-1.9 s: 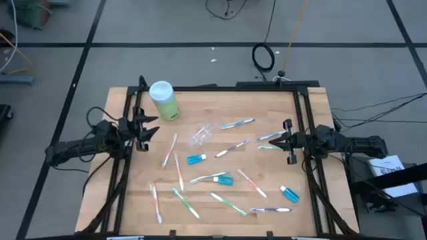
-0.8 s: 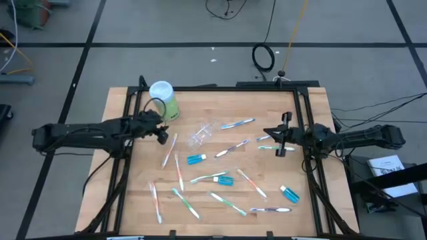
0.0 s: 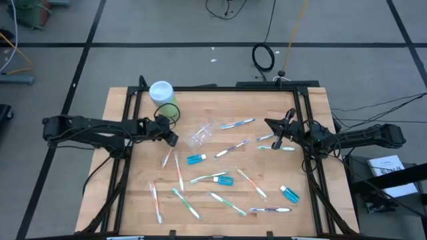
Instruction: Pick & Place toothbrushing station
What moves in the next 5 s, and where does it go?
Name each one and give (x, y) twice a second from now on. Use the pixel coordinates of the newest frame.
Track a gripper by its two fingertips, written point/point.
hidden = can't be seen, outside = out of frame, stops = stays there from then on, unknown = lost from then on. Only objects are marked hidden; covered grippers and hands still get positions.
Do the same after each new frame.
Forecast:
orange and white toothbrush: (169, 151) (169, 151) (169, 151) (169, 151) (169, 147) (171, 140) (178, 139) (185, 140) (191, 135) (195, 127) (198, 129)
robot's left gripper: (170, 131)/(176, 135) (172, 134)/(177, 137) (174, 134)/(180, 137) (176, 135)/(179, 136) (178, 134)/(179, 135) (180, 122)/(180, 123) (182, 133)/(183, 135) (189, 138)/(189, 140) (193, 134)/(194, 135) (199, 121)/(199, 122) (201, 121)/(201, 122)

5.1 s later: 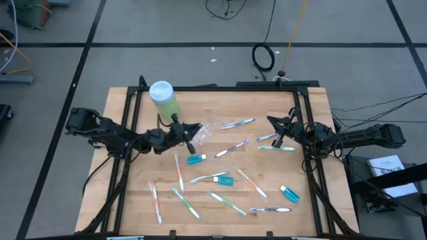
orange and white toothbrush: (198, 129) (193, 130) (190, 129) (190, 129) (189, 129) (189, 129) (189, 129) (189, 129) (189, 129) (189, 127) (189, 125)
robot's left gripper: (202, 124)/(202, 125) (196, 124)/(197, 125) (186, 120)/(191, 125) (179, 122)/(184, 128) (189, 146)/(190, 153) (203, 150)/(204, 158) (211, 156)/(213, 163) (217, 153)/(217, 160) (208, 148)/(209, 157) (199, 149)/(200, 157) (189, 144)/(191, 152)

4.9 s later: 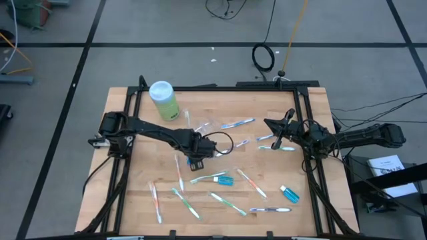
orange and white toothbrush: (189, 127) (187, 119) (185, 117) (186, 117) (186, 117) (186, 117) (186, 117) (186, 117) hidden hidden (186, 117)
small blue mouthwash bottle: (193, 157) (192, 157) (193, 157) (193, 157) (193, 157) (191, 157) (190, 156) hidden hidden (198, 112) (196, 118)
robot's left gripper: (193, 147)/(195, 155) (187, 132)/(189, 139) (186, 142)/(191, 149) (193, 142)/(198, 148) (189, 144)/(195, 149) (189, 148)/(194, 151) (192, 147)/(194, 150) (199, 119)/(202, 122) (207, 105)/(211, 108) (199, 105)/(202, 107) (197, 112)/(201, 114)

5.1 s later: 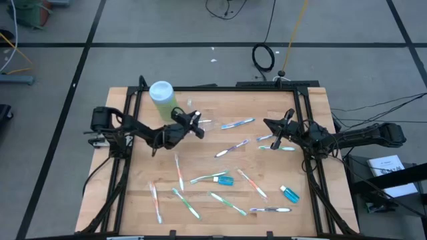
blue and white toothbrush: (238, 123) (238, 123) (238, 123) (238, 123) (238, 123) (238, 123) (237, 123) (236, 122) (235, 119) (227, 105) (210, 111)
robot's left gripper: (197, 112)/(201, 114) (196, 112)/(201, 116) (197, 111)/(202, 115) (189, 107)/(195, 112) (179, 116)/(183, 122) (182, 120)/(185, 127) (183, 112)/(186, 118) (183, 110)/(186, 117) (182, 106)/(185, 113) (176, 109)/(179, 117) (175, 110)/(178, 117)
robot's right gripper: (264, 122)/(264, 122) (264, 122)/(264, 122) (264, 122)/(264, 122) (261, 127)/(261, 127) (235, 139)/(235, 139) (227, 134)/(227, 127) (227, 129)/(228, 122) (228, 129)/(227, 125) (228, 126)/(228, 126) (222, 95)/(222, 95) (203, 103)/(203, 103)

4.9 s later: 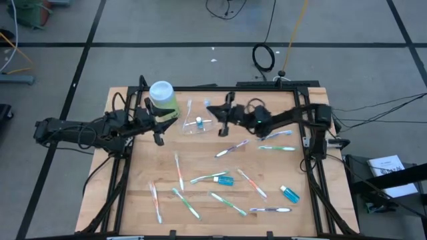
blue and white toothbrush: (213, 112) (199, 108) (204, 111) (209, 116) (212, 117) (211, 114) stops
orange and white toothbrush: (179, 173) (179, 173) (179, 173) (179, 173) (179, 173) (179, 173) (179, 173) (180, 173) (181, 171) (189, 165) (203, 155)
robot's left gripper: (175, 110)/(178, 117) (176, 112)/(178, 119) (176, 112)/(178, 119) (176, 112)/(178, 119) (177, 114)/(179, 121) (176, 126)/(178, 131) (172, 155)/(176, 158) (174, 159)/(179, 162) (181, 159)/(182, 160) (195, 158)/(196, 158) (206, 143)/(206, 144)
robot's right gripper: (208, 105)/(208, 105) (195, 102)/(195, 102) (201, 103)/(201, 103) (211, 108)/(211, 107) (216, 114)/(219, 109) (236, 126)/(239, 120) (242, 125)/(245, 119) (242, 125)/(245, 120) (242, 125)/(245, 120) (239, 124)/(242, 119) (225, 139)/(225, 132)

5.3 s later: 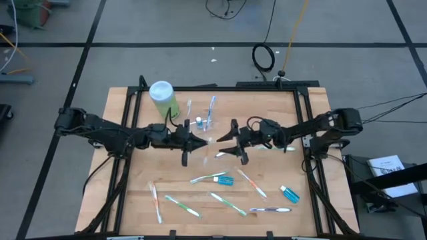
orange and white toothbrush: (207, 151) (208, 147) (208, 148) (210, 148) (215, 142) (216, 128) (214, 119) (214, 117) stops
robot's right gripper: (219, 148)/(217, 140) (209, 148)/(207, 139) (208, 144)/(208, 143) (209, 143)/(209, 143) (214, 136)/(214, 136) (215, 122)/(215, 121) (214, 110)/(214, 110) (216, 107)/(217, 106) (215, 109)/(218, 105) (227, 116)/(229, 110) (241, 135)/(242, 130)

